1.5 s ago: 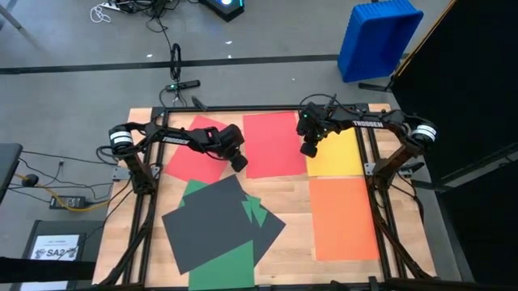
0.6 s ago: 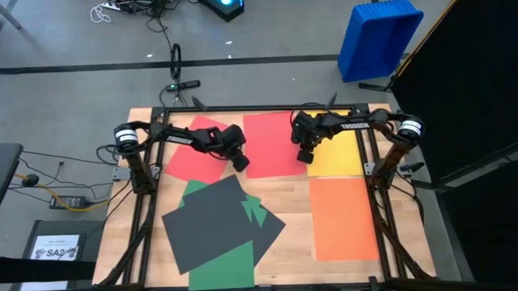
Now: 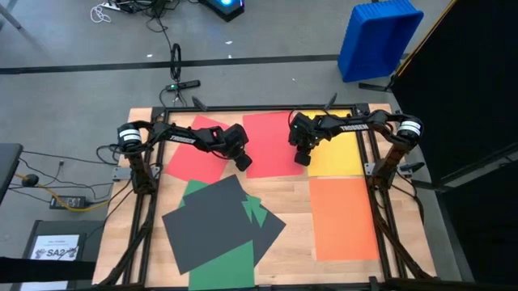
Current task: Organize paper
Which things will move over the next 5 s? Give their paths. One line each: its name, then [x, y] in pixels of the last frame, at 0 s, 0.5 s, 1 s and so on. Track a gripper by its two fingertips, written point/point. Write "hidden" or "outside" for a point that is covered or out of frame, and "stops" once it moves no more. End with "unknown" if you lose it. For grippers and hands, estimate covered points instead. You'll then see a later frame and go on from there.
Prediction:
robot's left gripper: [246, 156]/[246, 156] [244, 155]/[244, 155] [241, 156]/[241, 156] [244, 156]/[244, 156] [246, 156]/[246, 156] [246, 155]/[246, 155] [246, 139]/[246, 139] stops
robot's right gripper: [298, 150]/[298, 150] [300, 144]/[300, 144] [301, 152]/[301, 152] [300, 156]/[300, 156] [301, 155]/[301, 155] [299, 150]/[299, 150] [283, 160]/[283, 160] [279, 162]/[279, 162] [280, 162]/[280, 162] [282, 161]/[282, 161] [284, 160]/[284, 160]

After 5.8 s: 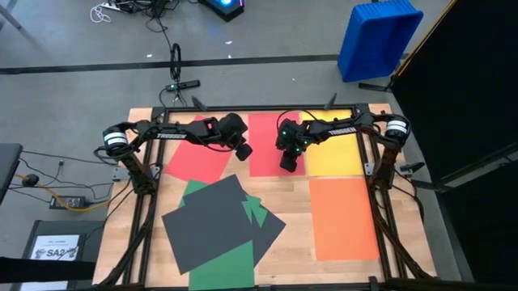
red paper sheet: [204, 151] [204, 151] [204, 151] [204, 151] [204, 151] [204, 151] [204, 151] [206, 153] [205, 155] [205, 161] [211, 169]
robot's left gripper: [246, 140]/[246, 140] [246, 140]/[246, 140] [245, 140]/[245, 140] [204, 129]/[204, 129] [198, 130]/[199, 130] [186, 124]/[195, 127] [187, 130]/[198, 133] [192, 130]/[202, 134] [209, 141]/[217, 148] [207, 163]/[213, 171] [220, 166]/[225, 176]
robot's right gripper: [284, 159]/[284, 159] [283, 158]/[283, 158] [278, 151]/[278, 151] [256, 146]/[256, 146] [238, 151]/[238, 150] [239, 146]/[242, 138] [242, 146]/[245, 136] [245, 146]/[247, 139] [257, 148]/[258, 141] [257, 165]/[256, 157] [251, 157]/[252, 150]

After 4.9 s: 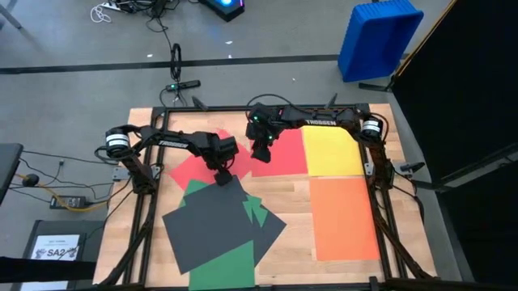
red paper sheet: [211, 169] [211, 171] [204, 178] [204, 178] [204, 178] [204, 178] [204, 178] [204, 177] [208, 165] [208, 153] [207, 150]
robot's left gripper: [218, 167]/[223, 177] [215, 170]/[219, 179] [210, 169]/[213, 178] [197, 161]/[202, 170] [189, 163]/[198, 169] [179, 178]/[186, 181] [187, 175]/[193, 180] [189, 172]/[194, 177] [198, 158]/[202, 163] [195, 137]/[200, 142] [210, 162]/[214, 167]
robot's right gripper: [251, 158]/[252, 151] [252, 156]/[253, 148] [250, 155]/[251, 148] [240, 154]/[242, 146] [244, 159]/[245, 150] [243, 159]/[243, 150] [241, 155]/[242, 146] [247, 152]/[248, 144] [251, 155]/[251, 147] [252, 158]/[253, 150] [263, 188]/[261, 180]

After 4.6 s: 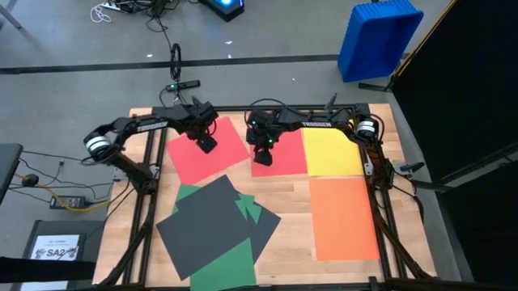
robot's left gripper: [197, 135]/[202, 140] [215, 173]/[219, 179] [227, 199]/[231, 205] [231, 204]/[235, 210] [231, 204]/[235, 210] [234, 202]/[237, 209] [234, 201]/[238, 208] [232, 201]/[235, 208] [225, 219]/[228, 226] [228, 219]/[231, 225] [230, 216]/[233, 223]
robot's right gripper: [254, 161]/[254, 153] [265, 197]/[264, 189] [272, 216]/[271, 209] [265, 220]/[265, 213] [262, 220]/[264, 214] [260, 213]/[263, 208] [255, 211]/[258, 206] [258, 210]/[262, 205] [260, 213]/[263, 208] stops

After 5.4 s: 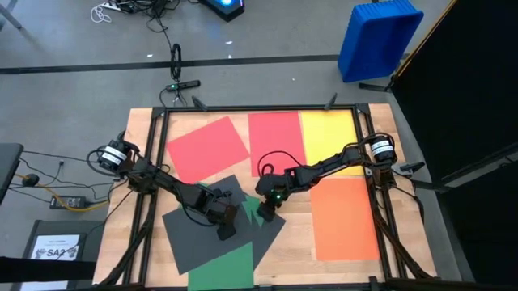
robot's left gripper: [227, 217]/[230, 224] [230, 216]/[233, 223] [233, 216]/[235, 223] [230, 217]/[233, 224] [226, 212]/[228, 219] [219, 210]/[222, 217] [227, 215]/[230, 222] stops

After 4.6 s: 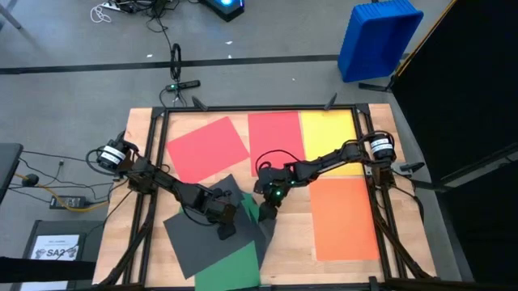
robot's left gripper: [229, 216]/[232, 223] [229, 216]/[232, 223] [230, 216]/[232, 223] [230, 216]/[233, 223] [231, 216]/[233, 223] [229, 216]/[231, 223] [225, 214]/[227, 222] [240, 200]/[240, 211] [243, 191]/[241, 203] [248, 197]/[245, 207] [248, 195]/[246, 204]
robot's right gripper: [258, 221]/[261, 215] [258, 219]/[261, 214] [260, 217]/[263, 212] [258, 219]/[261, 213] [256, 222]/[258, 217] [255, 219]/[256, 217] [256, 218]/[256, 218] [254, 216]/[254, 216] [253, 217]/[253, 217] [252, 215]/[252, 215] [250, 212]/[250, 212]

